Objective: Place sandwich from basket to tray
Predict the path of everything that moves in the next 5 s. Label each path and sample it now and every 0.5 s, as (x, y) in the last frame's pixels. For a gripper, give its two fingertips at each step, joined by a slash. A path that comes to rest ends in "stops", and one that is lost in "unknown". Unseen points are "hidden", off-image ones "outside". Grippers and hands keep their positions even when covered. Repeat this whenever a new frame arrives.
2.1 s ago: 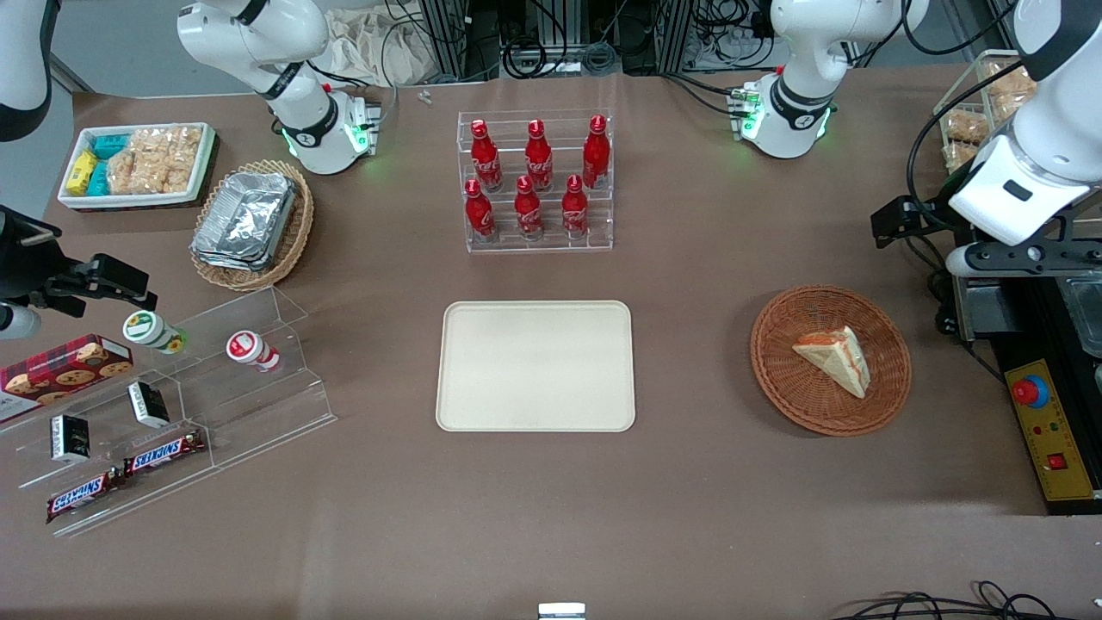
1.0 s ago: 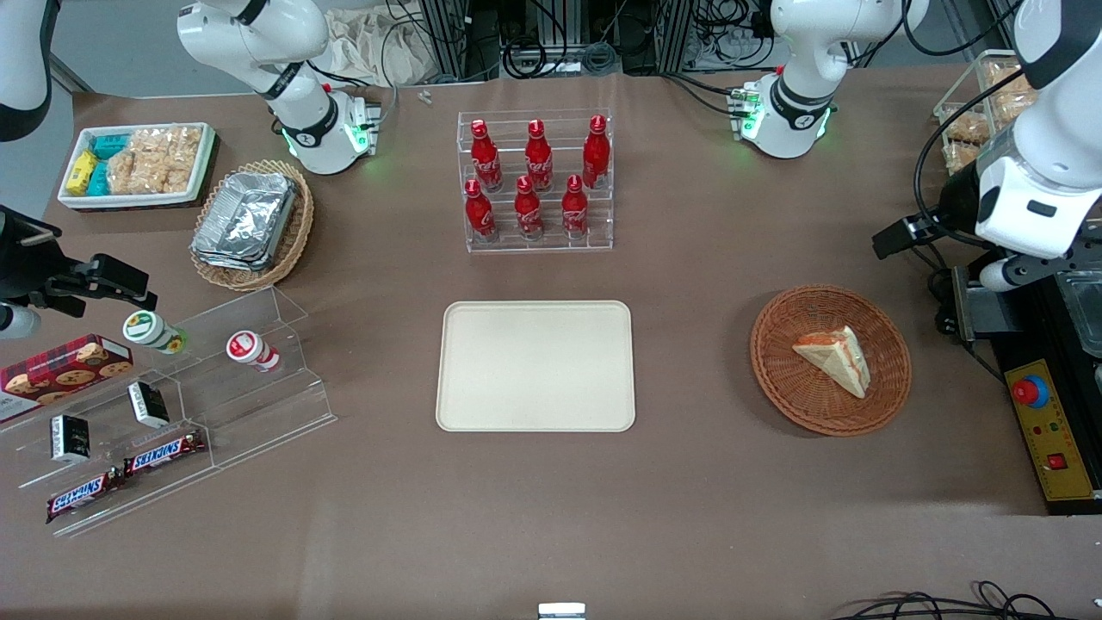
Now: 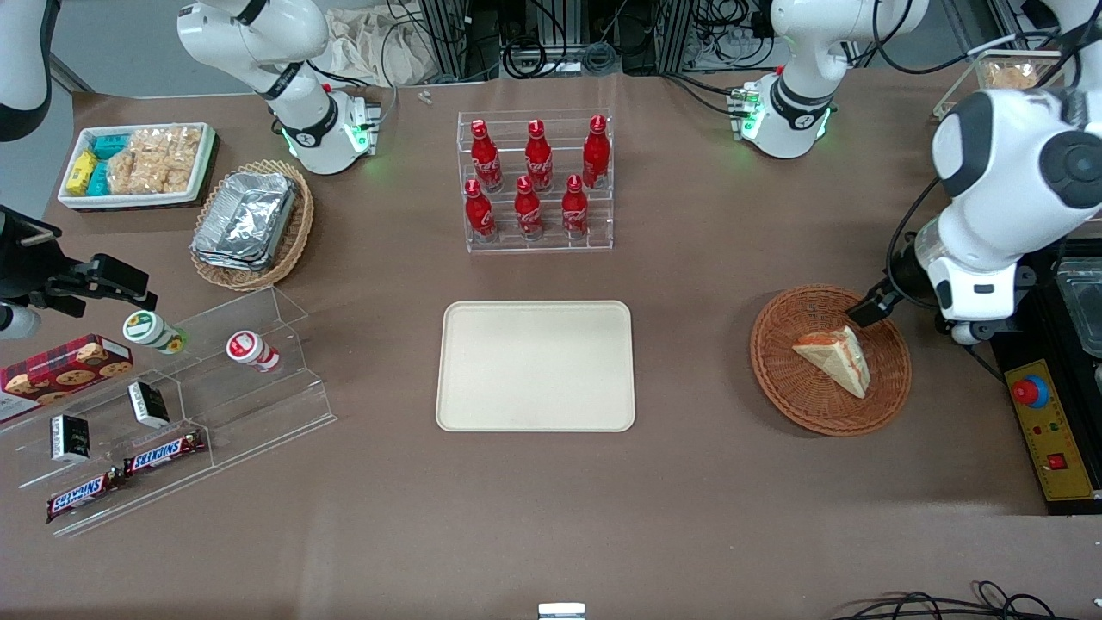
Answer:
wrapped triangular sandwich: (835, 358) (835, 358) (835, 358) (835, 358) (835, 358) (835, 358) (838, 357) (849, 352) (861, 347) (885, 327) (875, 319)
gripper: (860, 322)/(894, 283) (840, 346)/(866, 309) (830, 364)/(853, 328) (823, 366)/(845, 331) (828, 368)/(850, 332) (828, 368)/(848, 334) (832, 361)/(842, 345) (836, 358)/(841, 350) (861, 341)/(866, 336) (884, 316)/(892, 314) (871, 306)/(881, 305)

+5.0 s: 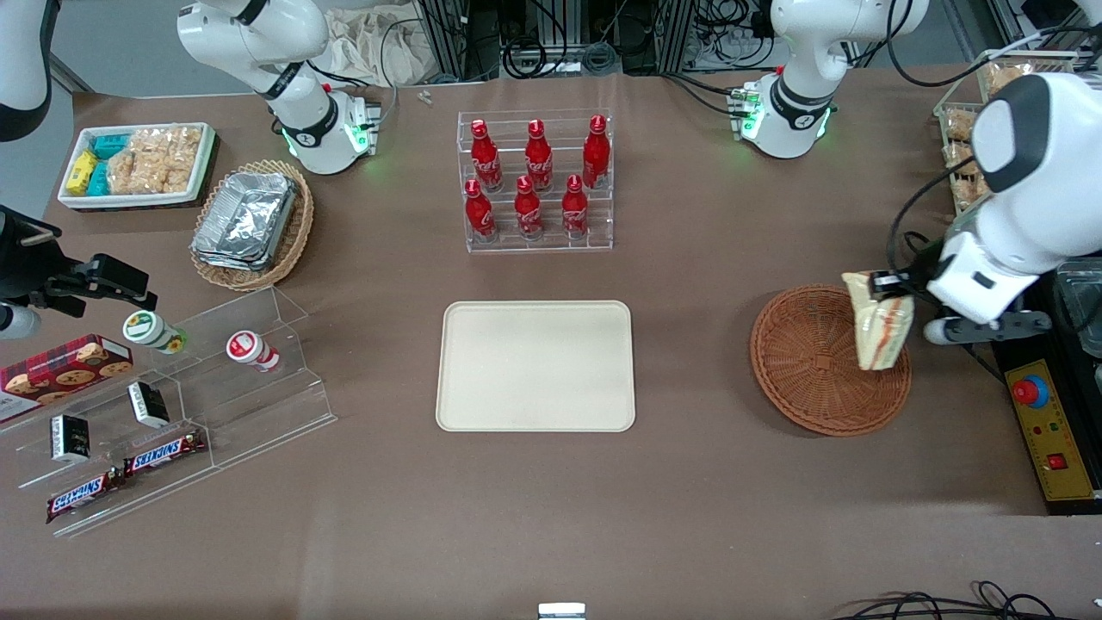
wrapped triangular sandwich: (878, 319) (784, 325) (689, 331) (633, 342) (609, 356) stops
gripper: (874, 306)/(884, 305) (778, 296)/(788, 297) (669, 304)/(679, 304) (617, 321)/(625, 320) (603, 344)/(611, 344) (598, 341)/(606, 341) (598, 343)/(606, 342) (586, 345)/(620, 341) (577, 350)/(623, 345) (597, 364)/(646, 353) (648, 370)/(703, 359)

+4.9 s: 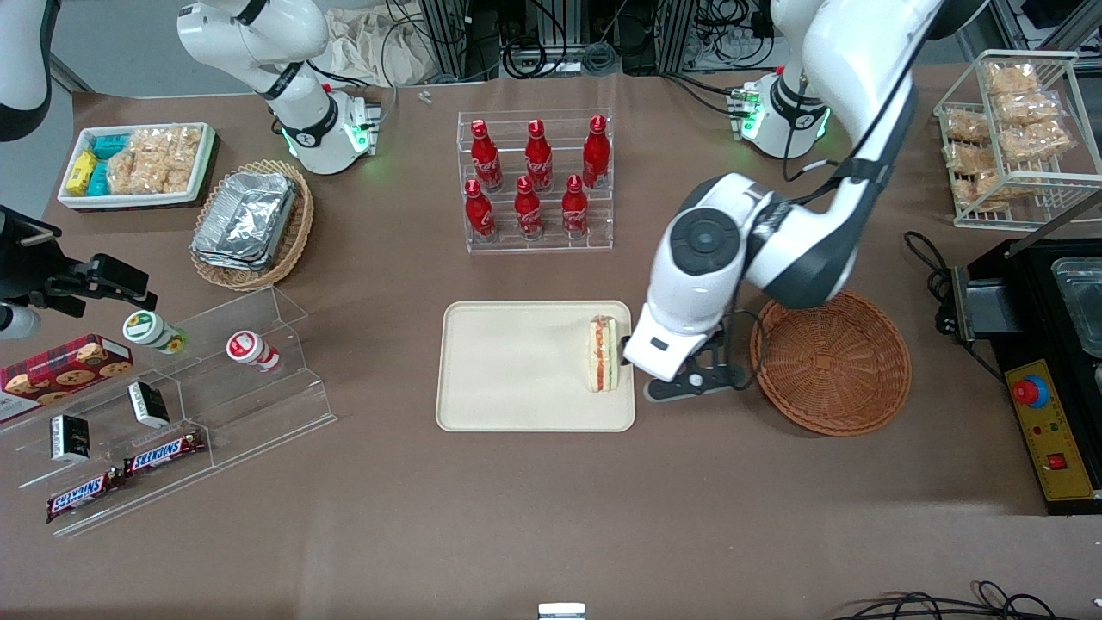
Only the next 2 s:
gripper: (638, 372)/(692, 361) (700, 352)/(759, 344) (787, 304)/(853, 301) (813, 252)/(880, 246) (850, 219)/(920, 214)

